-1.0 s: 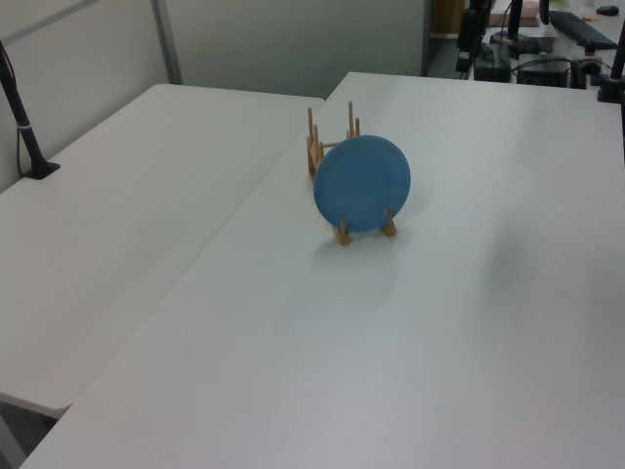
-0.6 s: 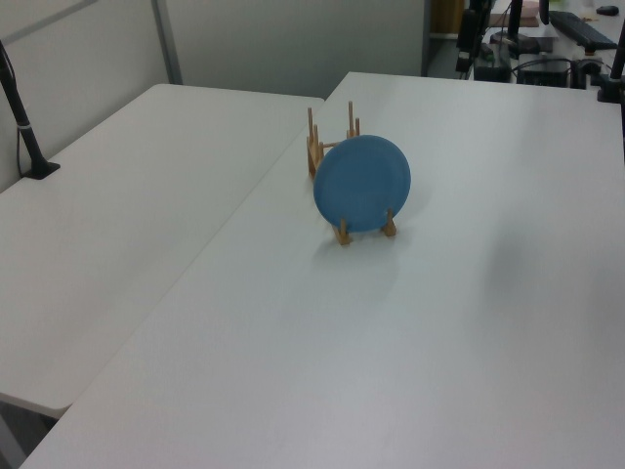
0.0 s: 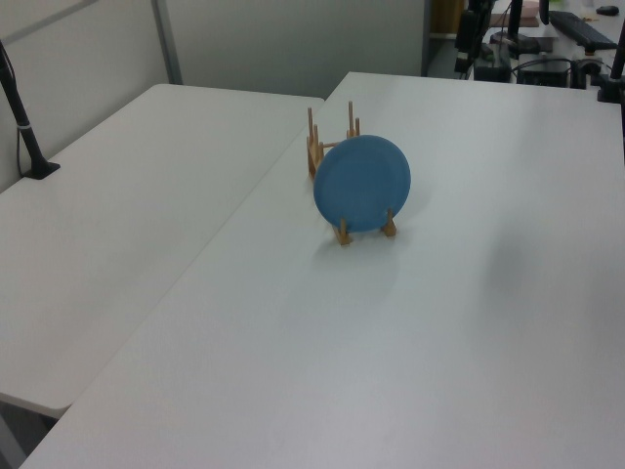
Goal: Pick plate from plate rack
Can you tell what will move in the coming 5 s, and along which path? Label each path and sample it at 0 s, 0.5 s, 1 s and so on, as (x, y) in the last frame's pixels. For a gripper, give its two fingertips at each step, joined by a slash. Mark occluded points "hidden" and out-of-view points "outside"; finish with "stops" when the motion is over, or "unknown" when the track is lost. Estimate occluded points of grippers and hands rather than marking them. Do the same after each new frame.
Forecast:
blue plate: (362, 184) (362, 184) (362, 184) (362, 184) (362, 184) (362, 183) (352, 170) (394, 144) (490, 110) (499, 141) (489, 169)
gripper: (471, 56)/(460, 70) (468, 57)/(464, 73) (452, 68)/(453, 86) (407, 100)/(404, 123) (387, 133)/(378, 158) (380, 142)/(375, 152) (377, 137)/(376, 139) (417, 105)/(417, 107) (496, 74)/(497, 75) (506, 119)/(506, 119) (496, 150)/(496, 151)

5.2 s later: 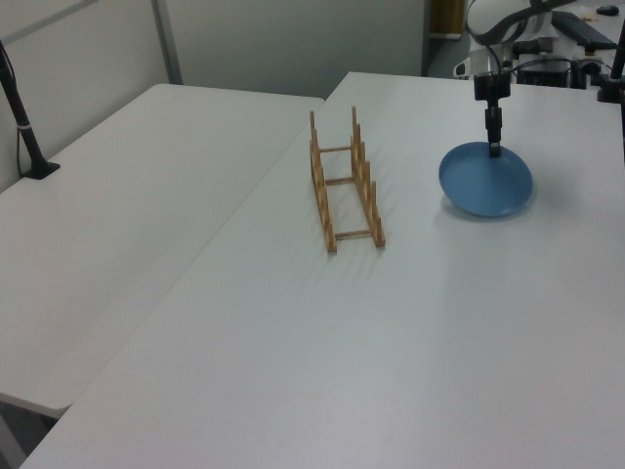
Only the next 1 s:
gripper: (495, 156)/(495, 157) (489, 140)/(488, 144) (497, 65)/(483, 69)

